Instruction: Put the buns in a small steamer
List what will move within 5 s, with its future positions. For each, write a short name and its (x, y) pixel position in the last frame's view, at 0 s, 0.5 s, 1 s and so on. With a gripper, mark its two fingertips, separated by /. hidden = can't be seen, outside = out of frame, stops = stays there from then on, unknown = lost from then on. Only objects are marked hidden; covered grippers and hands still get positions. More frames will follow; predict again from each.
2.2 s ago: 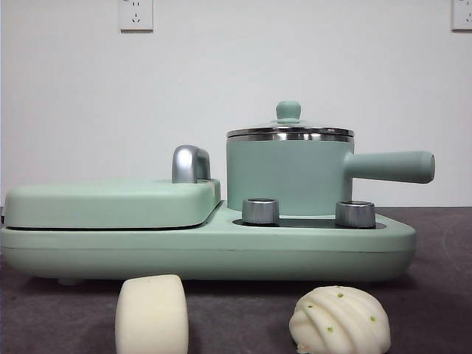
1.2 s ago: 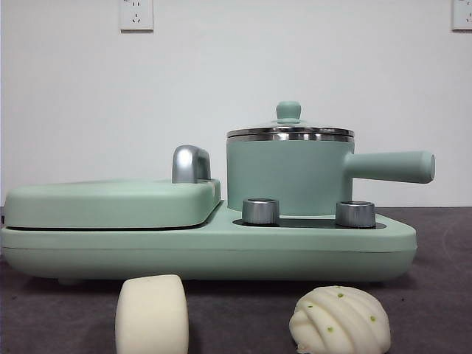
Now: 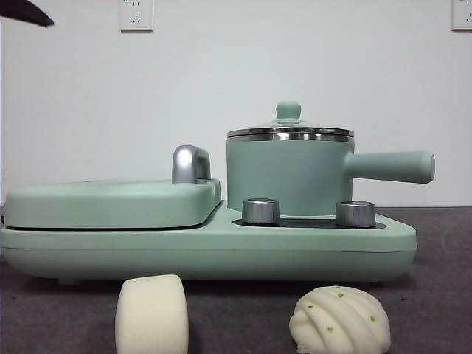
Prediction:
glass lid with green knob: (290, 125) (290, 125) (290, 125) (290, 125) (290, 125) (290, 125) (291, 125) (259, 98) (215, 71) (154, 79) (108, 83)
left gripper: (54, 24)/(74, 0) (83, 51)/(120, 0) (126, 74)/(174, 27) (185, 84)/(235, 47) (236, 98)/(284, 71) (265, 116)/(306, 102) (279, 120)/(305, 116) (249, 88)/(272, 86) (206, 57)/(228, 56) (147, 67)/(168, 66) (102, 72)/(123, 72)
right gripper: outside outside outside outside outside outside outside outside outside (205, 44)/(297, 107) (70, 267)/(199, 272)

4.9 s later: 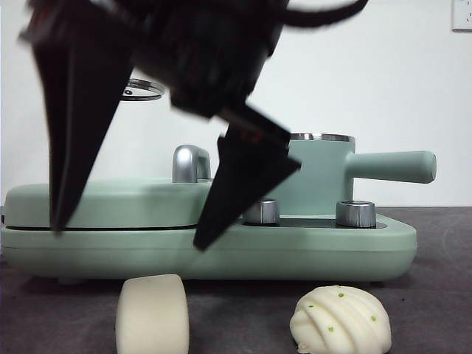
glass lid with green knob: (112, 83) (99, 83) (98, 83) (98, 83) (98, 83) (99, 83) (106, 83) stops
plain white rectangular bun: (152, 317) (159, 261) (208, 133) (265, 89) hidden hidden hidden hidden hidden hidden hidden
swirled bun with green flecks: (340, 322) (340, 322) (340, 322) (340, 322) (340, 322) (340, 322) (340, 322) (340, 322) (340, 322) (334, 321) (315, 180)
left gripper: (105, 72)/(127, 72) (93, 72)/(114, 73) (92, 72)/(113, 73) (92, 72)/(114, 73) (92, 72)/(114, 73) (94, 72)/(116, 73) (100, 72)/(122, 72) stops
right gripper: (57, 233)/(198, 249) (116, 278)/(199, 263) (185, 136)/(229, 129) (255, 117)/(284, 116) (253, 143)/(286, 146) (242, 90)/(287, 104) (264, 0)/(316, 28) outside (333, 316)/(405, 296) (307, 325)/(355, 307) (294, 172)/(334, 162)

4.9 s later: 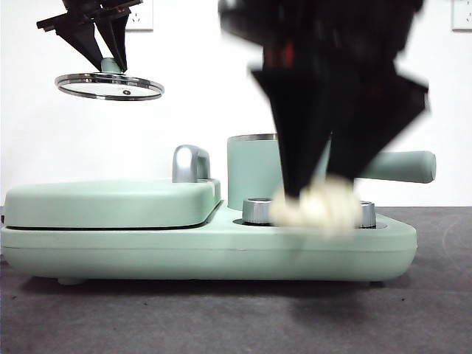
glass lid with green knob: (109, 83) (109, 83) (110, 83) (111, 82) (120, 81) (166, 76) (231, 67) (278, 63) (292, 99) (291, 109) (290, 122)
swirled bun with green flecks: (316, 207) (313, 78) (310, 145) hidden hidden hidden hidden hidden hidden hidden hidden
left gripper: (103, 72)/(125, 72) (103, 72)/(125, 72) (104, 72)/(125, 72) (104, 72)/(126, 71) (113, 71)/(135, 70) (158, 64)/(179, 63) (219, 53)/(244, 51) (264, 48)/(292, 45) (280, 86)/(305, 82) (279, 98)/(304, 94) (279, 116)/(304, 113)
right gripper: (293, 198)/(336, 187) (300, 74)/(328, 69) (297, 142)/(320, 140) (294, 144)/(328, 143) (294, 108)/(331, 110) outside outside outside outside outside outside

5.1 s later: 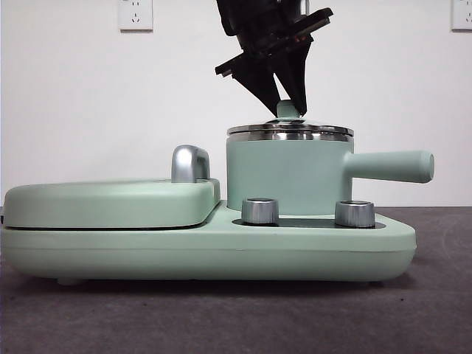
left gripper: (280, 118)/(304, 115) (267, 121)/(311, 110) (243, 32)/(291, 3) (134, 15)/(184, 1) outside outside outside outside outside outside outside

